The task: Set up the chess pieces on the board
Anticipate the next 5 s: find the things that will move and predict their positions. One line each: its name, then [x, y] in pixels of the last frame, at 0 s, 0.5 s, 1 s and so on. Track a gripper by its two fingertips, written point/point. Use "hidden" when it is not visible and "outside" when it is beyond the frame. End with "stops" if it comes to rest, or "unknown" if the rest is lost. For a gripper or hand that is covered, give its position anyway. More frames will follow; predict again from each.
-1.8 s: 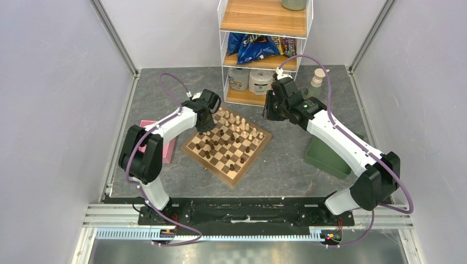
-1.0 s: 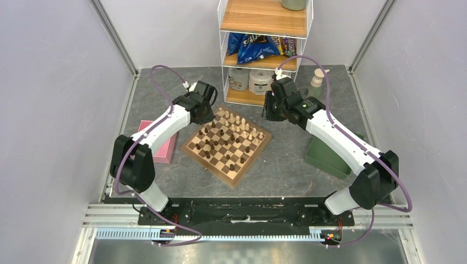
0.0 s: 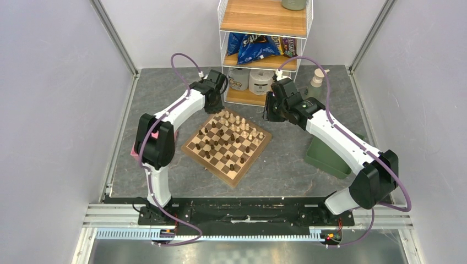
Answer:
robot's left gripper: [217, 112]/[217, 112] [217, 113]/[217, 113] [217, 115]/[218, 115] [214, 116]/[221, 114] [202, 102]/[217, 99] [185, 125]/[202, 121] [183, 138]/[202, 134] [187, 132]/[205, 129] [198, 125]/[212, 123] [193, 126]/[207, 125] [184, 143]/[197, 141]
robot's right gripper: [263, 116]/[268, 116] [264, 115]/[269, 116] [264, 115]/[269, 115] [265, 116]/[270, 116] [261, 117]/[268, 118] [258, 120]/[266, 121] [254, 120]/[272, 122] [264, 110]/[282, 115] [265, 113]/[284, 118] stops

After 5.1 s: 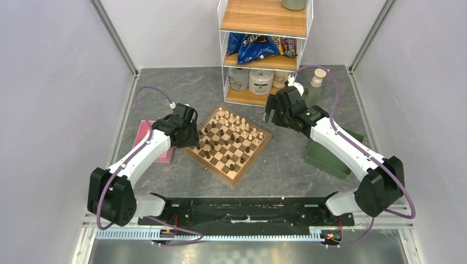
robot's left gripper: [186, 145]/[197, 143] [189, 147]/[198, 146] [190, 145]/[200, 144] [193, 143]/[199, 142] [196, 143]/[198, 143] [197, 144]/[199, 143] [199, 148]/[200, 148] stops

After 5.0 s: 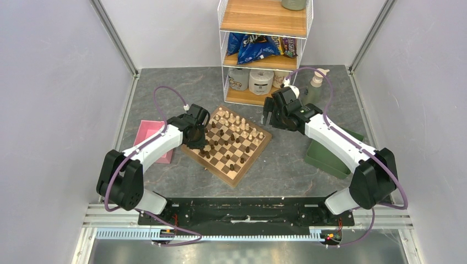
dark chess piece: [213, 125] [213, 125] [213, 125] [213, 125] [213, 125] [213, 125] [213, 125] [213, 125] [213, 124] [213, 123] [207, 117]
robot's left gripper: [201, 147]/[202, 147] [201, 147]/[203, 147] [201, 148]/[203, 147] [201, 148]/[202, 148] [199, 148]/[204, 148] [194, 145]/[206, 144] [205, 117]/[217, 116] [211, 123]/[218, 122] [212, 123]/[216, 123] [214, 123]/[214, 123] [208, 112]/[208, 112]

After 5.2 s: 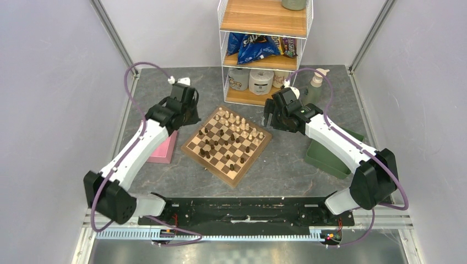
dark chess piece: [195, 123] [192, 144] [195, 146] stops
robot's left gripper: [196, 118]/[196, 118] [191, 141]/[191, 141] [195, 144]/[195, 144] [196, 146]/[196, 146] [197, 146]/[197, 146] [194, 146]/[200, 146] [191, 136]/[200, 134] [196, 125]/[205, 124] [212, 124]/[221, 123] [218, 129]/[226, 129] [219, 129]/[225, 129]

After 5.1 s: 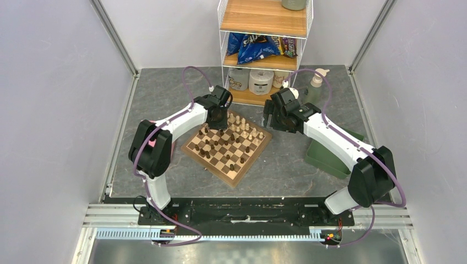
dark chess piece: [221, 133] [221, 133] [221, 133] [221, 133] [214, 134] [197, 139] [186, 143] [189, 144] stops
robot's left gripper: [220, 129]/[225, 129] [220, 129]/[225, 129] [220, 129]/[225, 129] [220, 131]/[224, 131] [220, 128]/[222, 128] [198, 124]/[199, 124] [186, 141]/[187, 141] [190, 142]/[191, 141] [191, 143]/[192, 142] [187, 144]/[194, 142] [182, 138]/[191, 135]
robot's right gripper: [264, 124]/[283, 128] [264, 124]/[283, 128] [264, 124]/[283, 128] [264, 124]/[283, 128] [264, 124]/[283, 128] [264, 125]/[282, 128] [263, 125]/[282, 128] [263, 125]/[282, 128] [263, 125]/[282, 128] [263, 125]/[281, 129] [256, 129]/[273, 132]

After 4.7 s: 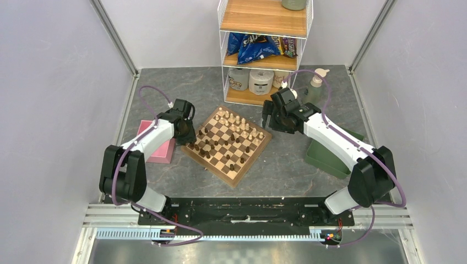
robot's left gripper: [186, 144]/[194, 142] [181, 134]/[190, 132] [189, 130]/[198, 128] [175, 129]/[191, 125] [168, 133]/[184, 128] [166, 136]/[183, 131] stops
robot's right gripper: [261, 126]/[280, 129] [251, 134]/[268, 136] [246, 136]/[261, 136] [232, 134]/[245, 132] [225, 145]/[237, 142] [226, 164]/[236, 160] [226, 155]/[237, 151] [227, 163]/[237, 159] [229, 166]/[236, 164] stops

